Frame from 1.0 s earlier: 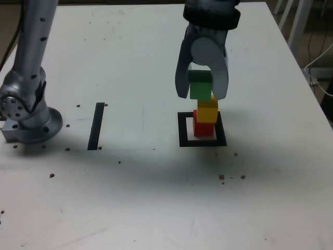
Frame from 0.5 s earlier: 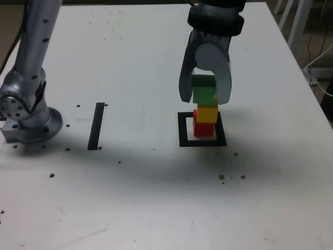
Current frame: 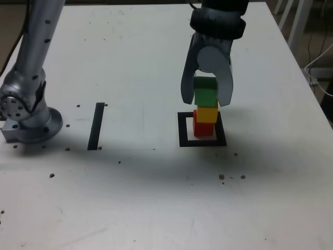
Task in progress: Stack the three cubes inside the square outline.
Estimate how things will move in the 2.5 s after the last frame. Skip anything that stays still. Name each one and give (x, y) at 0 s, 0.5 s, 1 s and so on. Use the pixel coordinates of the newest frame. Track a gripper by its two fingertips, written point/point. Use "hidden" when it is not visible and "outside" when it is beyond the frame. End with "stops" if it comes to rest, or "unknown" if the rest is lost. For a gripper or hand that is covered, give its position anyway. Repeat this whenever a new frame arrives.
gripper: (221, 109)/(196, 103) (241, 111)/(194, 99) (232, 93)/(182, 83) (185, 84)/(136, 74) (141, 94)/(94, 84) (121, 108)/(75, 98)

